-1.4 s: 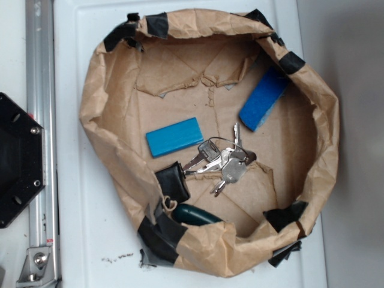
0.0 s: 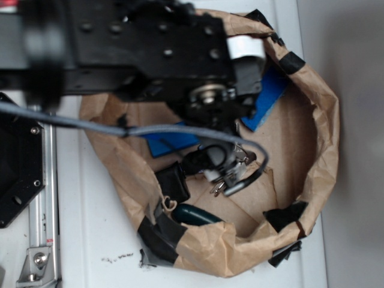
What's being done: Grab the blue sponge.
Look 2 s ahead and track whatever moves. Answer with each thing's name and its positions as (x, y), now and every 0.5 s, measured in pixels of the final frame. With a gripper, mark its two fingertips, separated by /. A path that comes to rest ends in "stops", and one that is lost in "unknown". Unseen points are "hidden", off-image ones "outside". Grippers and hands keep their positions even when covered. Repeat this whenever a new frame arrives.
blue sponge: (265, 98) (265, 98) (262, 100) (257, 102) hidden
black robot gripper: (175, 103)/(221, 134) (210, 93)/(263, 124) (238, 85)/(279, 116) (239, 100)/(261, 116) (217, 115)/(238, 131)

